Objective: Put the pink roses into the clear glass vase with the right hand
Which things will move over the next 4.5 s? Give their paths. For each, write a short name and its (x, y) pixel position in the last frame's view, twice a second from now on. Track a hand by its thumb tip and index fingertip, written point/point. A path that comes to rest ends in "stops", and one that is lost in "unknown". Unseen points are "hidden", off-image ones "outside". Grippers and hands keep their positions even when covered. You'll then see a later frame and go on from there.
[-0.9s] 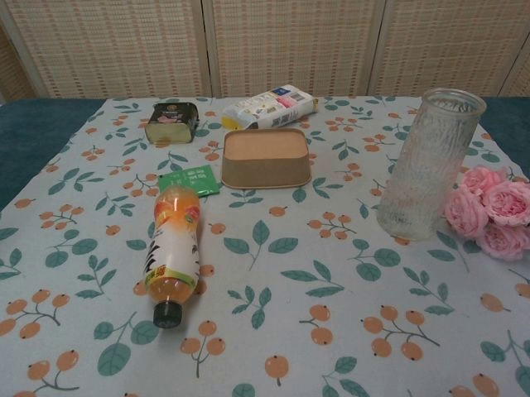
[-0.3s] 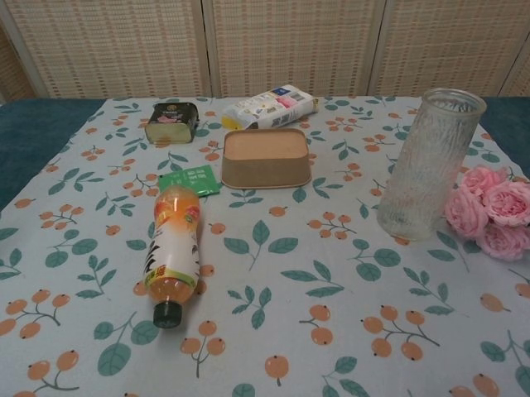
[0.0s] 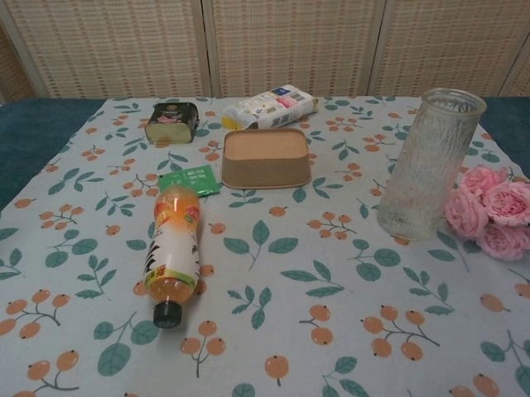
pink rose bouquet: (495, 213) (497, 217) (507, 165) hidden (489, 15) (450, 12) (452, 13) (475, 13) (490, 35) (444, 55)
right robot hand: outside (511, 179)/(527, 207) outside outside outside outside outside outside outside (498, 26)/(467, 47)

